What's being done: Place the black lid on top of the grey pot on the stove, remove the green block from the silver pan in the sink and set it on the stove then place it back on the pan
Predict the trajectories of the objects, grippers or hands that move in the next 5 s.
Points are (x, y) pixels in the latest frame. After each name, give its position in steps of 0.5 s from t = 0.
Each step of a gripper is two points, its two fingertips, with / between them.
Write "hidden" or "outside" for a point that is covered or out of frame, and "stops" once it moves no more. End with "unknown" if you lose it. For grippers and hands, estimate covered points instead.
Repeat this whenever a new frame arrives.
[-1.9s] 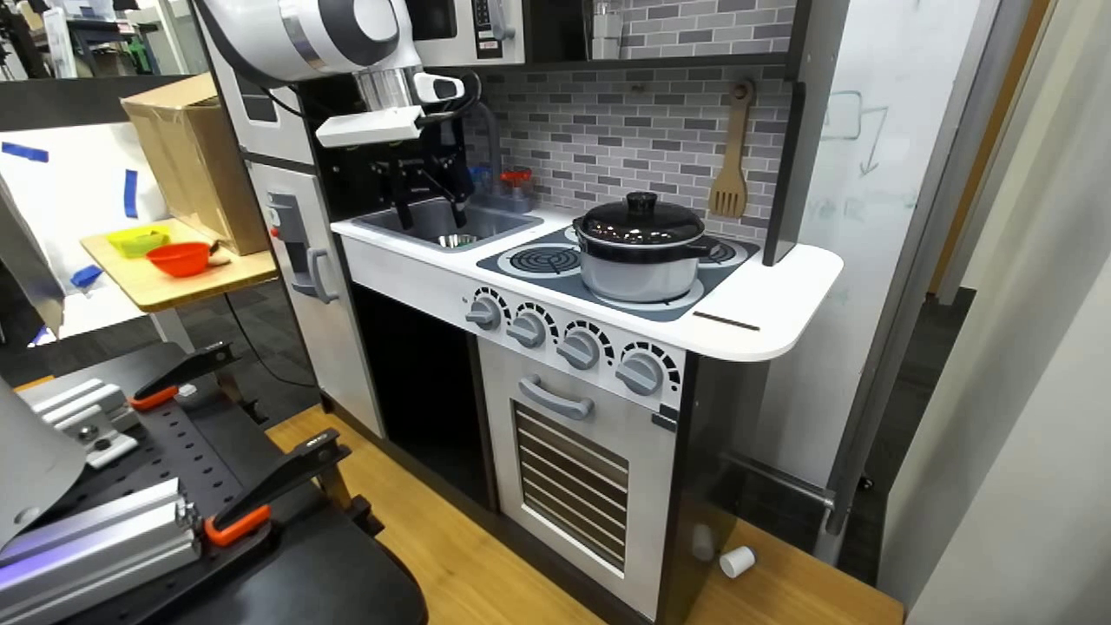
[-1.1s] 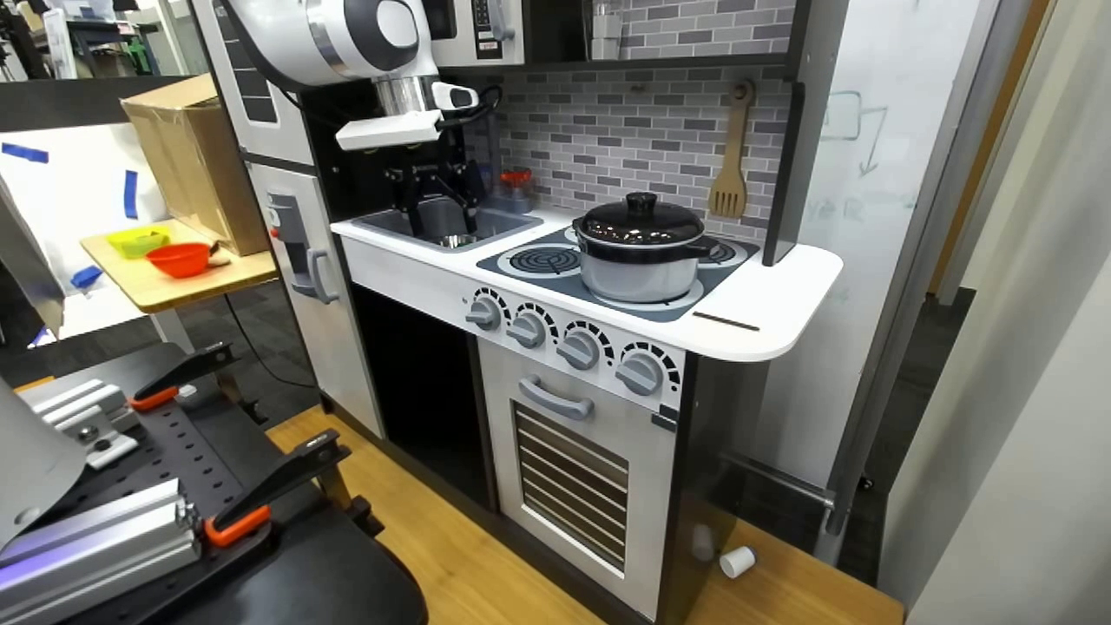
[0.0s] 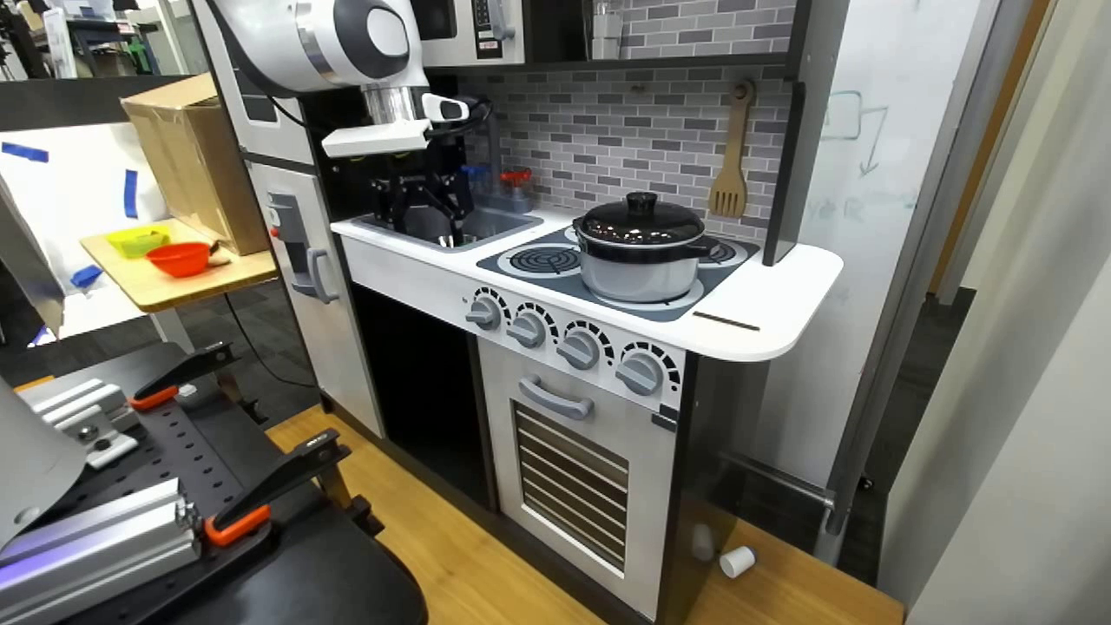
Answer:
green block: hidden hidden hidden hidden hidden hidden hidden (460, 229) (461, 227) (482, 218) (503, 179)
black robot gripper: (401, 243)/(460, 245) (402, 248)/(461, 249) (404, 252)/(463, 254) (405, 255)/(463, 257) (415, 255)/(456, 257) (429, 253)/(451, 255) (431, 250)/(453, 252) (442, 241)/(466, 240) (446, 237)/(472, 235) (467, 231)/(493, 229) (488, 193)/(514, 190)

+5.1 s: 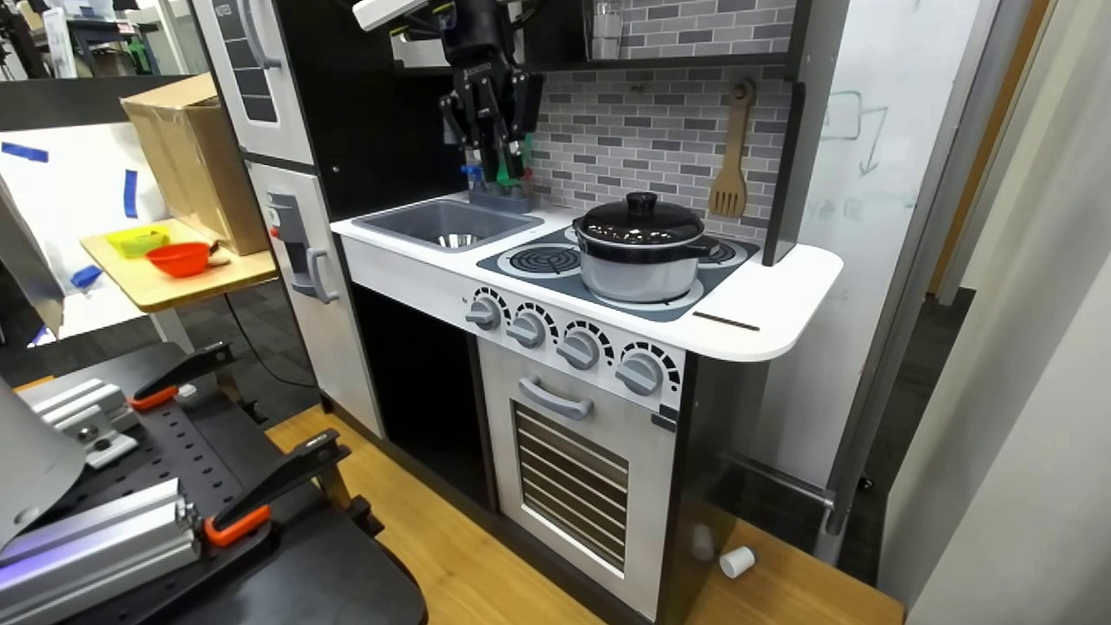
green block: (507, 165) (502, 186) (502, 211) (509, 220) (531, 246) stops
black robot gripper: (491, 179)/(517, 175) (486, 203)/(512, 201) (486, 228)/(512, 226) (484, 230)/(514, 230) (477, 224)/(522, 222) (474, 211)/(529, 208) (480, 212)/(539, 209) (487, 214)/(549, 213) (493, 215)/(558, 215) (494, 215)/(562, 217) (496, 214)/(567, 218)

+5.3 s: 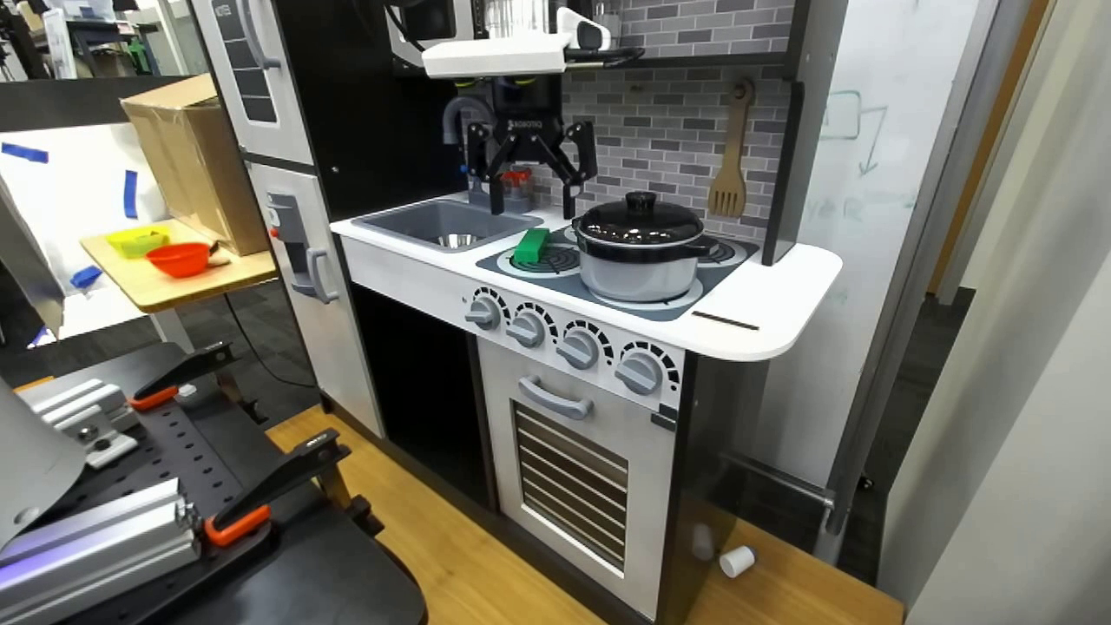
green block: (531, 246) (532, 246) (537, 245) (538, 244) (538, 243) (538, 243) (534, 242) (525, 241) (515, 239) (490, 215) (458, 190)
black robot gripper: (497, 214)/(569, 219) (470, 220)/(543, 225) (445, 257)/(519, 264) (467, 248)/(541, 252) (483, 245)/(557, 246) (495, 250)/(562, 252) (503, 255)/(556, 256) (499, 254)/(542, 255) (494, 252)/(529, 254) (473, 228)/(504, 227) (441, 206)/(474, 202)

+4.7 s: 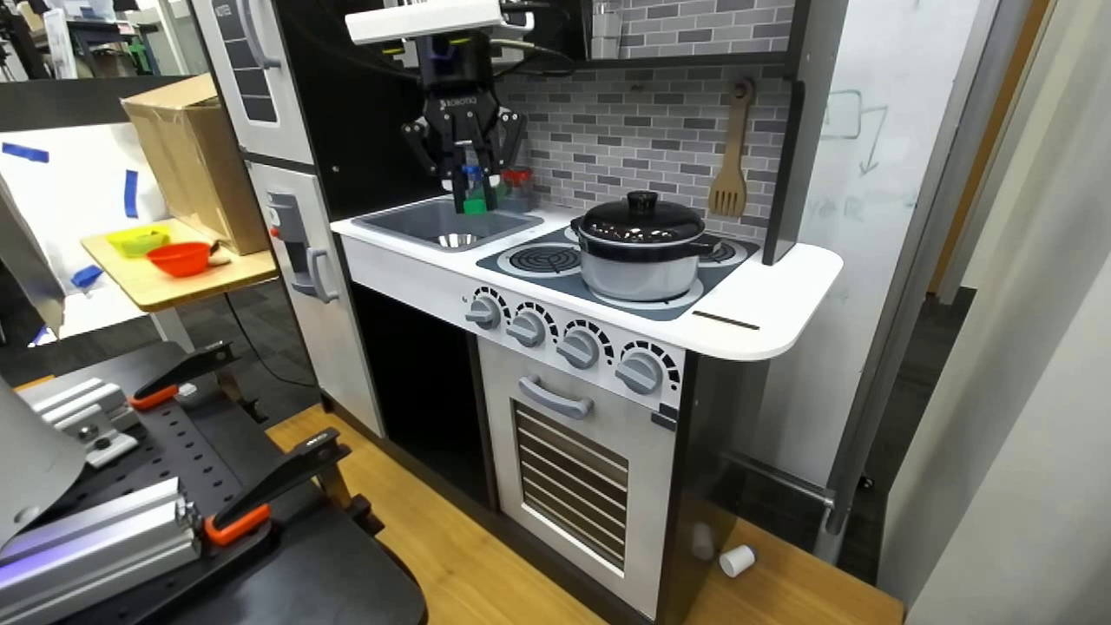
green block: (476, 198) (450, 188) (432, 201) (412, 196) (417, 199) (420, 207) (410, 217) (414, 218) (418, 222) (435, 224) (455, 227)
black robot gripper: (460, 212)/(491, 208) (433, 204)/(466, 200) (413, 215)/(448, 212) (393, 209)/(426, 206) (402, 213)/(433, 209) (406, 221)/(435, 218) (397, 231)/(426, 227) (402, 231)/(431, 226) (407, 234)/(437, 229) (422, 236)/(452, 232) (443, 238)/(471, 233)

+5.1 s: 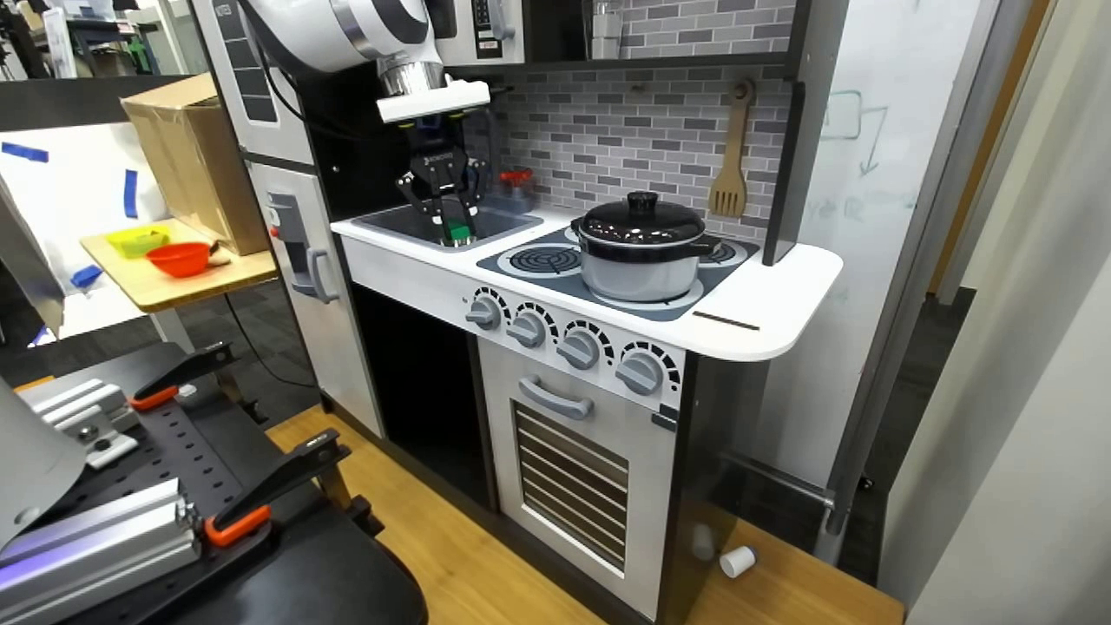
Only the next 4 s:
black robot gripper: (446, 238)/(474, 233) (445, 242)/(472, 237) (437, 248)/(467, 245) (418, 247)/(482, 238) (418, 229)/(493, 220) (423, 225)/(496, 220) (428, 220)/(499, 220) (422, 215)/(487, 220) (416, 210)/(479, 219)

